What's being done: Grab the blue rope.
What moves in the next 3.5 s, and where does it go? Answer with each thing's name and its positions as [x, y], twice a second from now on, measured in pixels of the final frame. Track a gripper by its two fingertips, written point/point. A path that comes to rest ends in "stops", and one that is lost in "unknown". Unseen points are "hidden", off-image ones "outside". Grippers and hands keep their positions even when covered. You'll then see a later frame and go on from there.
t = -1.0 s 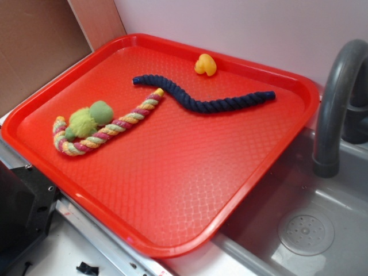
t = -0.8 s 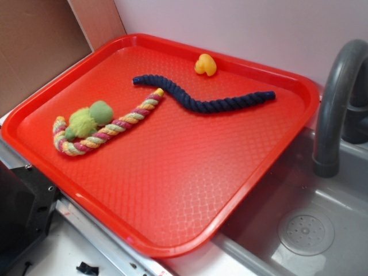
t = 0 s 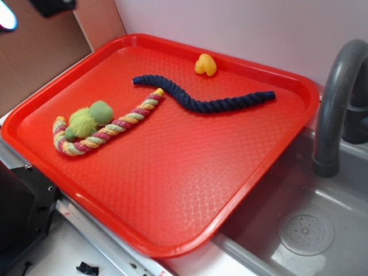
dark blue rope: [200, 106] [200, 106] [200, 106] [201, 106] [204, 106] [176, 90] [128, 63] [90, 41]
robot's right gripper: [11, 22]/[58, 6] [92, 52]/[135, 22] [151, 95]/[186, 69] [181, 105]/[213, 81] [190, 106]/[207, 94] [183, 108]/[197, 100] [155, 65]/[173, 60] [94, 12]/[108, 9]

